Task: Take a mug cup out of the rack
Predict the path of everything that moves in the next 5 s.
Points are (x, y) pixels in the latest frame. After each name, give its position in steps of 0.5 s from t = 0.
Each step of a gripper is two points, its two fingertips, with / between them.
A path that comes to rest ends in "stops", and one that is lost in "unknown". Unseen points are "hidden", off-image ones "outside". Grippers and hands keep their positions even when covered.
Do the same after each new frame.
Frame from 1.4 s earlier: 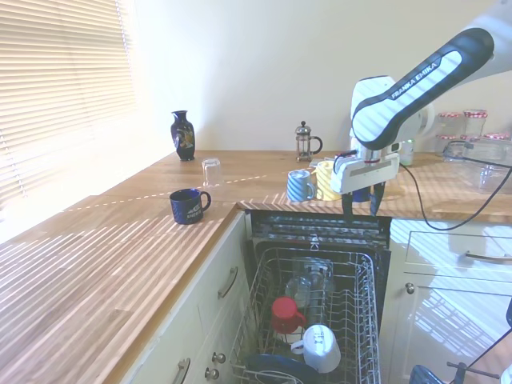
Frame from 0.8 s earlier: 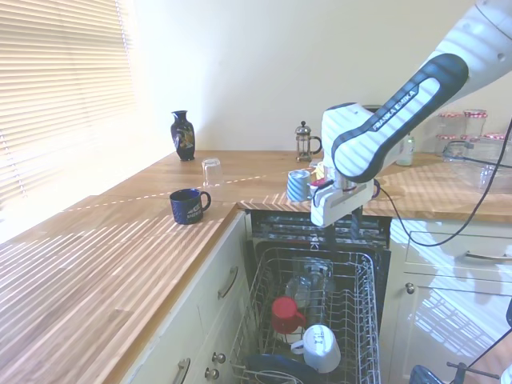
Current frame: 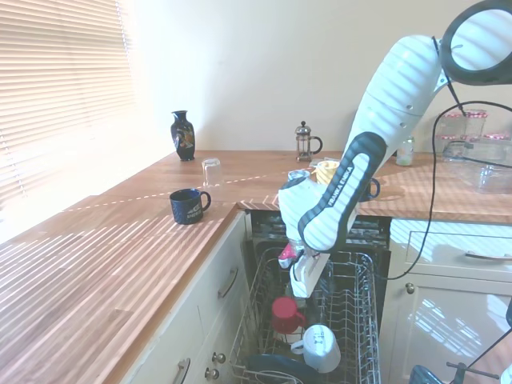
red mug: (286, 315) (286, 315) (286, 315) (286, 315) (285, 315) (283, 314) (281, 302) (278, 287) (279, 262) (286, 224) (294, 185)
gripper: (325, 295)/(316, 315) (311, 308)/(304, 328) (305, 309)/(299, 329) (306, 308)/(301, 327) (299, 312)/(293, 328) (297, 317)/(295, 325) (296, 319)/(296, 320) (290, 306)/(290, 306) (291, 257)/(291, 257) (315, 194)/(315, 195) (305, 179)/(304, 179)

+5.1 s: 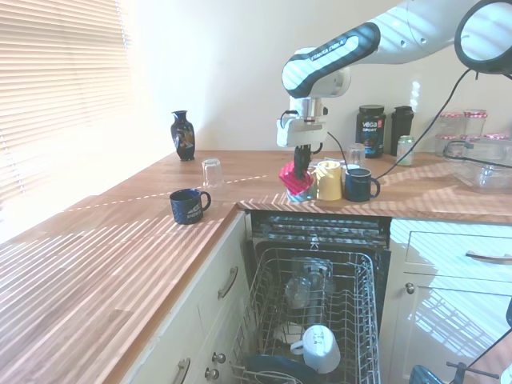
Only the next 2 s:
red mug: (295, 178) (291, 181) (287, 184) stops
gripper: (302, 177)/(301, 177) (293, 178)/(293, 178) (289, 187)/(289, 187) (293, 191)/(293, 191) (297, 190)/(296, 190)

